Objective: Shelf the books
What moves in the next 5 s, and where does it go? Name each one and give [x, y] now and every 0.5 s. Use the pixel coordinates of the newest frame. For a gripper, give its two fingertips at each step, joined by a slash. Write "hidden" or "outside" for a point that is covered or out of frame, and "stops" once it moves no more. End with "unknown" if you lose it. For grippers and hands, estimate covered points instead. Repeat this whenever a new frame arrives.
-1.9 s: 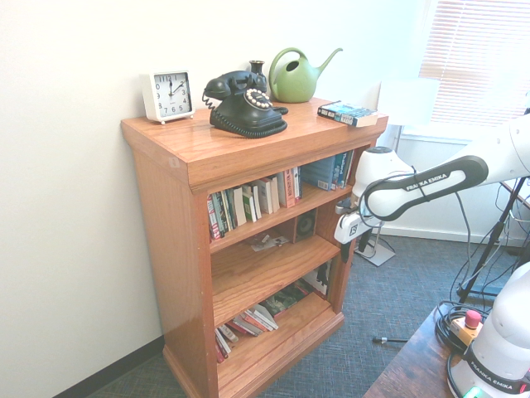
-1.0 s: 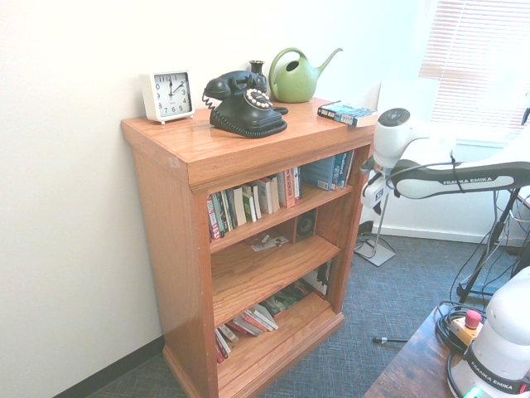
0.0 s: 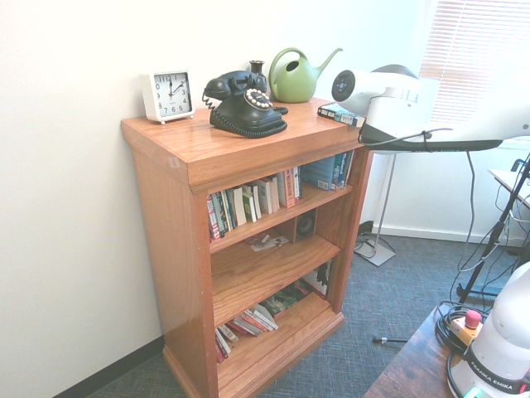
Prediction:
blue paperback book: [348, 114] hidden [348, 114] [348, 114] hidden hidden hidden hidden [367, 113] [372, 134] [378, 161]
robot gripper: [385, 140]/[396, 119] [365, 137]/[371, 113] [357, 132]/[362, 108] [354, 129]/[359, 107] [353, 126]/[357, 109] [352, 123]/[355, 111] [352, 121]/[354, 112] [357, 118]/[360, 109] [368, 119]/[372, 111] [377, 142]/[383, 134] [382, 168]/[388, 161]

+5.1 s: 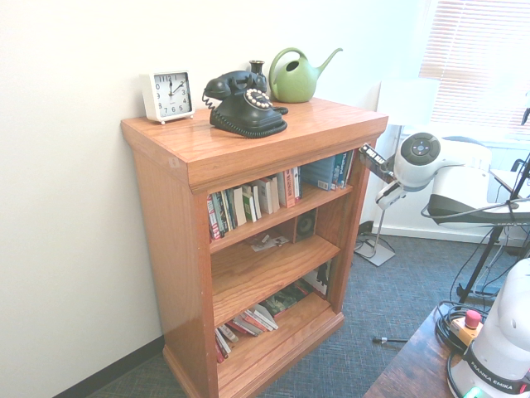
blue paperback book: [378, 164] [383, 171] [371, 182] [360, 184] [345, 188] [345, 188] [348, 186] [349, 183] [349, 179] [345, 177] [336, 177]
robot gripper: [383, 171]/[388, 163] [384, 176]/[391, 169] [373, 187]/[379, 181] [362, 189]/[368, 183] [347, 193]/[354, 187] [347, 194]/[353, 188] [349, 193]/[356, 188] [350, 191]/[357, 185] [350, 187]/[357, 181] [347, 184]/[353, 179] [337, 185]/[344, 180]

